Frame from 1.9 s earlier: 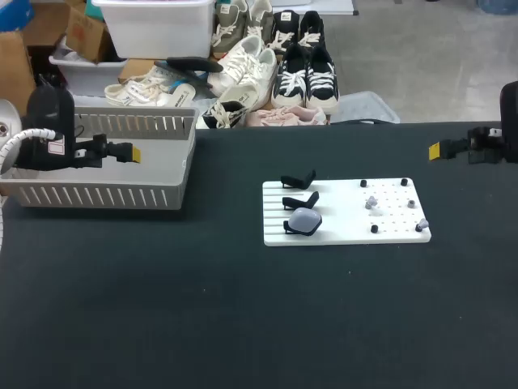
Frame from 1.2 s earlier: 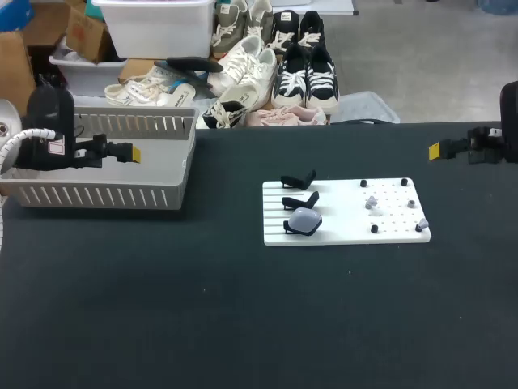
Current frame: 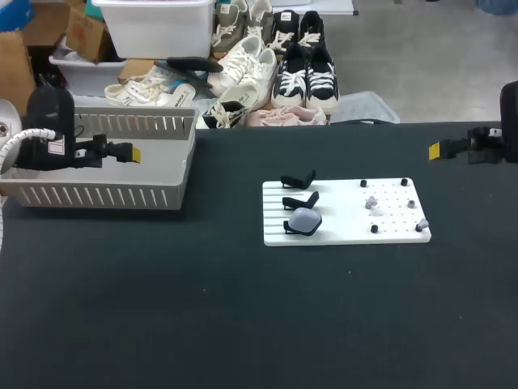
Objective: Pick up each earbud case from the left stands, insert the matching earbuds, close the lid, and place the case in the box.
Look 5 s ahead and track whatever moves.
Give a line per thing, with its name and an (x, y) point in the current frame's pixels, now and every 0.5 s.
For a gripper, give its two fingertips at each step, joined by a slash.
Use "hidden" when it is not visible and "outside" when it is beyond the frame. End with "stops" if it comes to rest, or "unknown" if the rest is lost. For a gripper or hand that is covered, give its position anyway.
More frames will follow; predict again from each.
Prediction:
robot's left gripper: (100, 162)/(137, 157) (100, 161)/(138, 156) (101, 161)/(138, 156) (101, 161)/(138, 156) (122, 157)/(159, 158) (144, 147)/(177, 159) (143, 147)/(176, 160) (143, 147)/(176, 159) (143, 147)/(176, 159) (143, 147)/(176, 159) (142, 148)/(171, 170)

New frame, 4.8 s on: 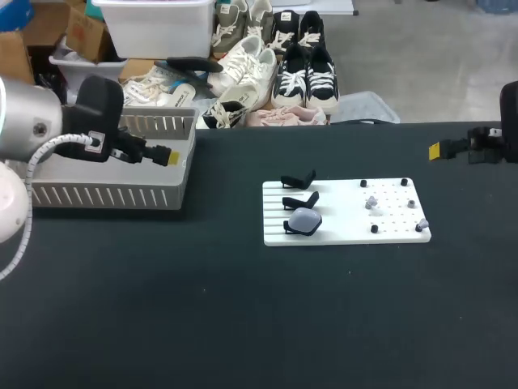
robot's left gripper: (142, 145)/(174, 158) (143, 146)/(164, 178) (147, 146)/(166, 176) (168, 151)/(184, 182) (188, 157)/(199, 190) (191, 161)/(201, 194) (211, 170)/(221, 203) (224, 178)/(233, 211) (242, 185)/(249, 219) (260, 189)/(268, 222) (275, 196)/(284, 229)

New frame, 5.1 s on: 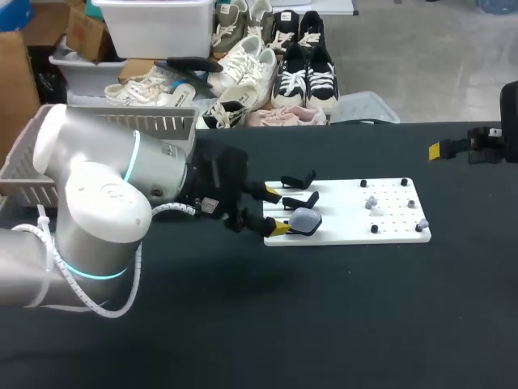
lavender earbud case: (304, 220) (304, 220) (304, 220) (304, 220) (304, 220) (304, 218) (302, 213) (301, 209) (298, 202) (292, 193) (285, 184)
robot's left gripper: (277, 198)/(286, 229) (282, 204)/(289, 223) (282, 211)/(287, 228) (287, 211)/(292, 228) (292, 213)/(295, 231) (294, 214)/(298, 233) (297, 215)/(300, 230) (297, 217)/(298, 227) (288, 193)/(290, 201) (278, 178)/(278, 187) (277, 181)/(277, 192)

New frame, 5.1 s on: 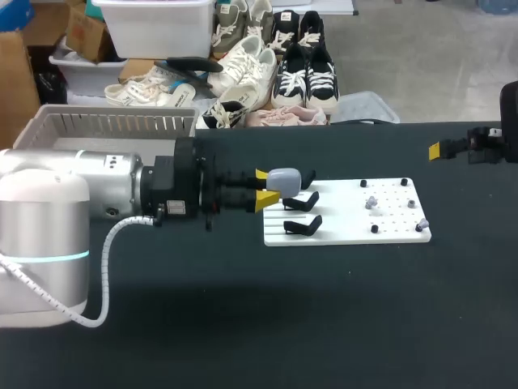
lavender earbud case: (284, 182) (284, 187) (288, 190) (293, 192) (299, 192) (309, 191) (311, 194) (313, 194) stops
robot's left gripper: (277, 183)/(277, 194) (277, 188)/(278, 200) (277, 188)/(278, 200) (277, 188)/(278, 200) (293, 191)/(293, 203) (305, 191)/(304, 202) (306, 193)/(305, 204) stops
robot's right gripper: (432, 154)/(469, 157) (432, 154)/(469, 157) (432, 154)/(469, 157) (432, 154)/(469, 157) (432, 154)/(469, 157) (429, 162)/(465, 161) (414, 174)/(449, 167) (398, 190)/(433, 178) (381, 206)/(416, 190) (377, 210)/(412, 193) (365, 214)/(399, 197)

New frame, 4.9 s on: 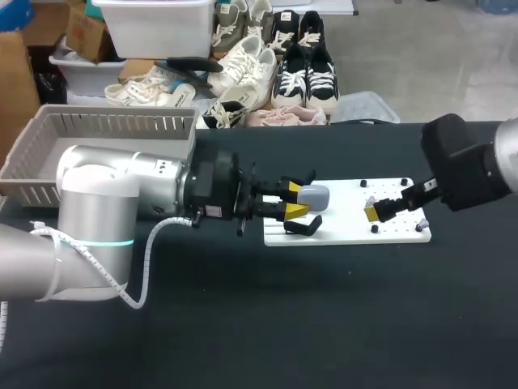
robot's right gripper: (370, 214)/(404, 197) (344, 214)/(378, 196) (328, 208)/(363, 192) (320, 207)/(355, 191) (318, 206)/(353, 190) (318, 205)/(353, 190) (318, 194)/(354, 179) (331, 173)/(369, 157) (373, 185)/(416, 165) (402, 210)/(450, 190) (415, 225)/(445, 213)

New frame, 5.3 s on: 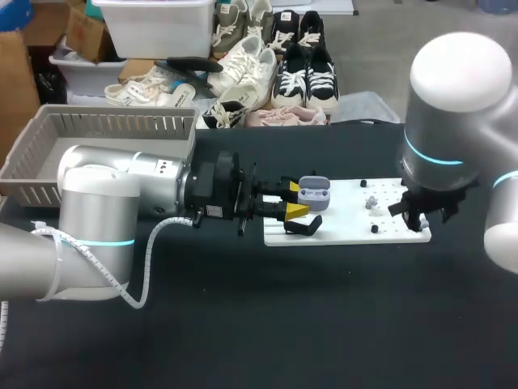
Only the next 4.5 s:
robot's right gripper: (418, 225)/(441, 217) (416, 227)/(437, 220) (418, 227)/(434, 221) (419, 227)/(433, 222) (420, 229)/(433, 223) (423, 230)/(431, 228) (423, 229)/(430, 226) (424, 219)/(432, 217) (416, 206)/(424, 203) (395, 197)/(403, 193)

